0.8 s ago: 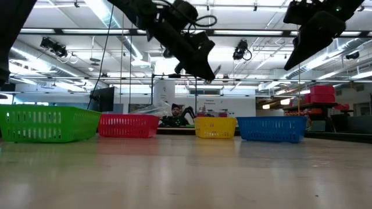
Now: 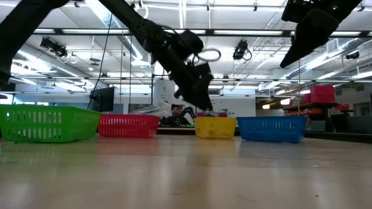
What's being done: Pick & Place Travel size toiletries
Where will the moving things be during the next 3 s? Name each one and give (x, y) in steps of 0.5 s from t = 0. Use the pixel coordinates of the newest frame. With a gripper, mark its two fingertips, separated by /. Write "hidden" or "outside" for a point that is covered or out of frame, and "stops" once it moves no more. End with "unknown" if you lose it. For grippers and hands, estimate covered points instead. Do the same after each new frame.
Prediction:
robot's left gripper: (207, 110)/(212, 110) (176, 49)/(179, 46) (135, 30)/(136, 26) (114, 31)/(114, 28) (107, 40)/(106, 37) (107, 68)/(106, 65) (107, 68)/(107, 65)
robot's right gripper: (282, 65)/(282, 66) (286, 33)/(284, 37) (294, 42)/(291, 46) (301, 43)/(298, 47) (295, 59)/(292, 63) stops

